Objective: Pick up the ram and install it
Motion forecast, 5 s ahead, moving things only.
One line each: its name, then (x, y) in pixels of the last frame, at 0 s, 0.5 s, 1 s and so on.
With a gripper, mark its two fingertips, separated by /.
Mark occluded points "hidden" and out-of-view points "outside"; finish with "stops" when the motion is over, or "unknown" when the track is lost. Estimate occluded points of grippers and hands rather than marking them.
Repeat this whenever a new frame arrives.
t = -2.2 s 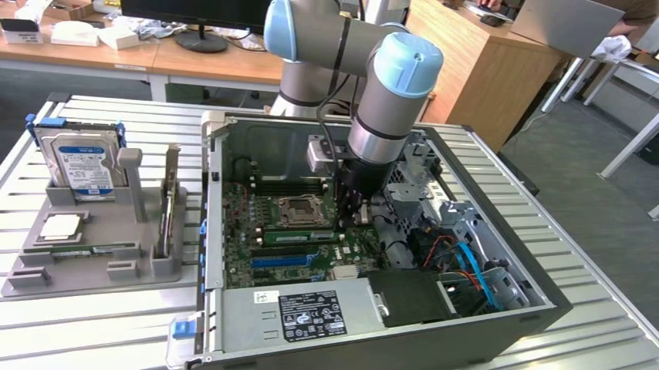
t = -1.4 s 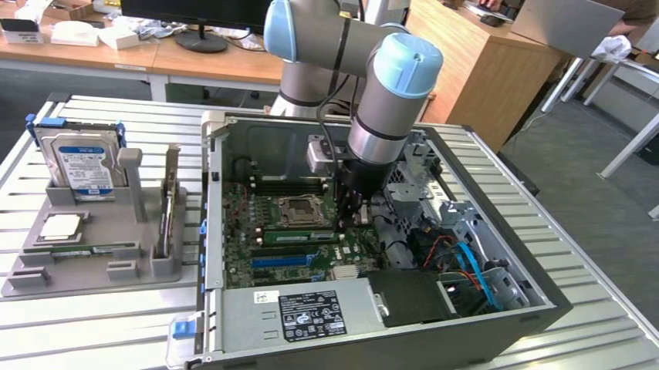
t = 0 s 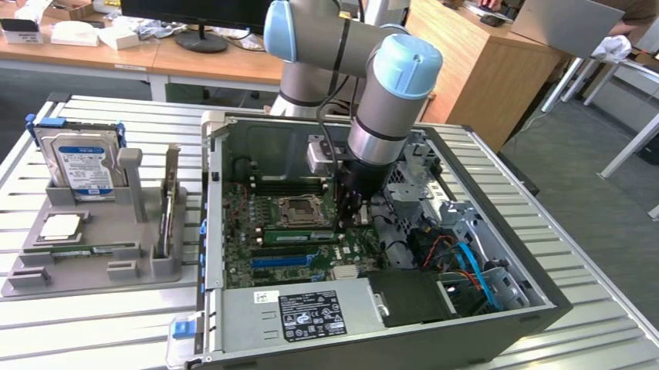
gripper: (338, 231)/(338, 231) (338, 231)/(338, 231) (338, 230)/(338, 230) (339, 227)/(339, 227) (340, 223)/(340, 223) (341, 221)/(341, 221) (341, 221)/(341, 221) (339, 221)/(339, 221) (333, 221)/(333, 221) (326, 221)/(326, 221) (320, 221)/(320, 221)

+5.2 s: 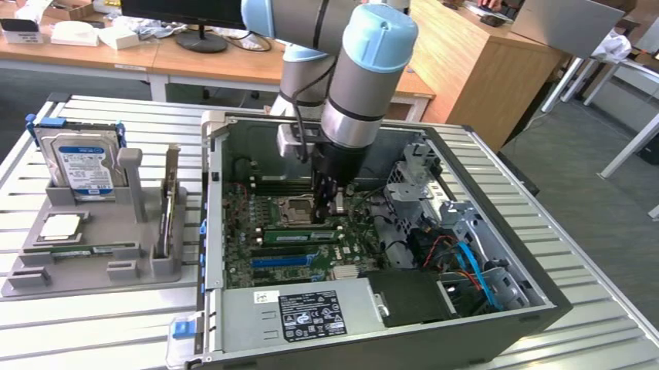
gripper: (317, 221)/(317, 221) (311, 222)/(311, 222) (305, 222)/(305, 222) (299, 222)/(299, 222) (294, 222)/(294, 222) (290, 222)/(290, 222) stops

